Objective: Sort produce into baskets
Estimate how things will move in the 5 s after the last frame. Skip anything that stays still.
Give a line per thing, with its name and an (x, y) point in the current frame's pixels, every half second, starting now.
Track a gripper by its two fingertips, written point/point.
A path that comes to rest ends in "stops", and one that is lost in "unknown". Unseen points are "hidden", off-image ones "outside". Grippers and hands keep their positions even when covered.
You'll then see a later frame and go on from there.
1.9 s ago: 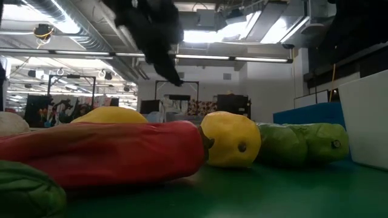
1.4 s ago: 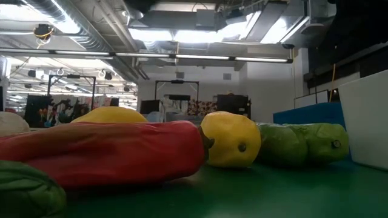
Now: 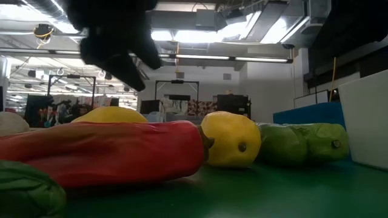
yellow lemon: (110, 128) (109, 128) (87, 128) (61, 127) (67, 128) (67, 129) (66, 129) (120, 101) (177, 75) (186, 86) (196, 97)
robot's left gripper: (140, 91)/(154, 71) (117, 134)/(135, 125) (117, 132)/(125, 126) (117, 127)/(107, 124) (102, 122)/(76, 132) (98, 147)/(88, 162) (106, 159)/(101, 172) (141, 136)/(142, 145) (194, 75)/(205, 77) (189, 91)/(199, 87) (201, 97)/(210, 96)
robot's right gripper: (317, 42)/(326, 54) (316, 41)/(325, 53) (315, 40)/(324, 53) (310, 37)/(318, 47) (313, 40)/(319, 48) (314, 40)/(319, 48) (315, 41)/(319, 48) (314, 40)/(319, 48) (312, 38)/(316, 46) stops

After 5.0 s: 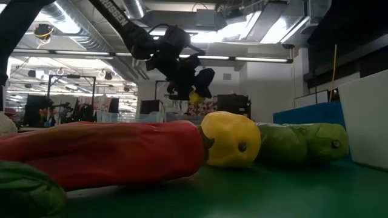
yellow lemon: (230, 140) (230, 140) (230, 140) (230, 140) (228, 139) (229, 129) (234, 88) (209, 72) (192, 104) hidden hidden
robot's left gripper: (201, 97)/(210, 96) (202, 99)/(214, 96) (243, 62)/(233, 46) (251, 69)/(232, 65) (249, 117)/(217, 120) (239, 144)/(217, 149) (244, 80)/(243, 71) (208, 77)/(216, 77) (186, 95)/(196, 95) (197, 90)/(208, 84) (180, 13)/outside
robot's right gripper: (312, 38)/(316, 46) (316, 40)/(319, 48) (316, 41)/(319, 48) (316, 40)/(318, 48) (316, 40)/(318, 48) (316, 40)/(319, 49) (317, 41)/(319, 49) (315, 40)/(318, 48) (314, 39)/(317, 47) (309, 31)/(309, 43) (237, 56)/(245, 69)

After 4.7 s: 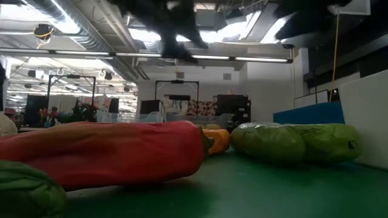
dark green cucumber: (268, 143) (268, 143) (269, 143) (271, 144) (266, 111) (281, 74) (309, 71) hidden hidden hidden hidden
light green ridged gourd: (318, 143) (318, 143) (319, 141) (321, 139) (314, 141) (309, 142) stops
orange carrot: (207, 141) (207, 141) (207, 141) (207, 141) (198, 140) (193, 139) stops
robot's left gripper: (198, 61)/(207, 48) outside outside (168, 1)/outside (168, 1)/outside (165, 6)/outside (163, 15)/outside (172, 26)/(181, 7) (255, 52)/(252, 41) (280, 91)/(301, 83) (278, 102)/(307, 97)
robot's right gripper: (276, 12)/(276, 34) (237, 82)/(248, 85) (249, 100)/(267, 99) (250, 127)/(271, 124) (259, 140)/(268, 136) (278, 45)/(283, 44) (312, 81)/(322, 77) (313, 97)/(321, 93) outside/(331, 5) outside outside

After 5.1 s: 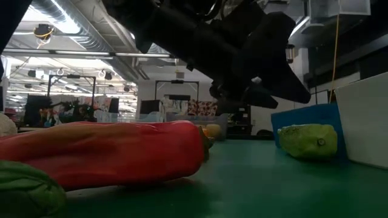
light green ridged gourd: (308, 142) (308, 142) (309, 143) (303, 143) (299, 142) (299, 142) (296, 140) (283, 129) (271, 118) (271, 67) (297, 64)
orange carrot: (193, 139) (193, 139) (193, 139) (90, 135) (29, 133) stops
robot's left gripper: (277, 105)/(306, 98) (278, 113)/(310, 106) (270, 131)/(301, 130) (183, 115)/(200, 125) (269, 61)/(270, 52) (277, 112)/(272, 117) (282, 129)/(271, 133) (281, 139)/(275, 144) (264, 136)/(263, 134) (259, 61)/(265, 56) (289, 77)/(298, 71)

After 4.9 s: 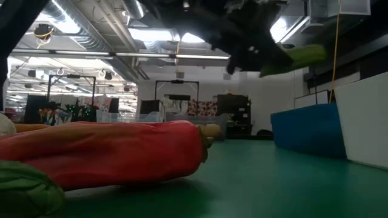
light green ridged gourd: (293, 61) (309, 77) (327, 70) (334, 73) (328, 83) hidden hidden hidden hidden hidden hidden
orange carrot: (29, 133) (29, 133) (29, 133) (29, 133) (29, 133) (29, 133) (29, 133) (29, 133) (29, 133) (26, 133) (66, 110)
robot's left gripper: (283, 70)/(291, 63) (292, 83)/(297, 82) (299, 66)/(301, 67) (321, 84)/(323, 85) (309, 89)/(308, 95) (259, 69)/(252, 67) outside (85, 66)/(84, 73) (45, 94)/(53, 92) (28, 133)/(33, 134) (42, 134)/(44, 134)

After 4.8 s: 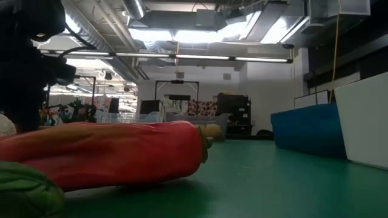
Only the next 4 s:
orange carrot: (22, 134) (133, 74) (249, 25) (358, 23) hidden hidden hidden hidden hidden
robot's left gripper: (27, 137)/(30, 137) (132, 74)/(135, 66) (255, 27)/(260, 20) outside outside outside (263, 24)/(260, 3) (153, 27)/outside (136, 133)/(130, 133)

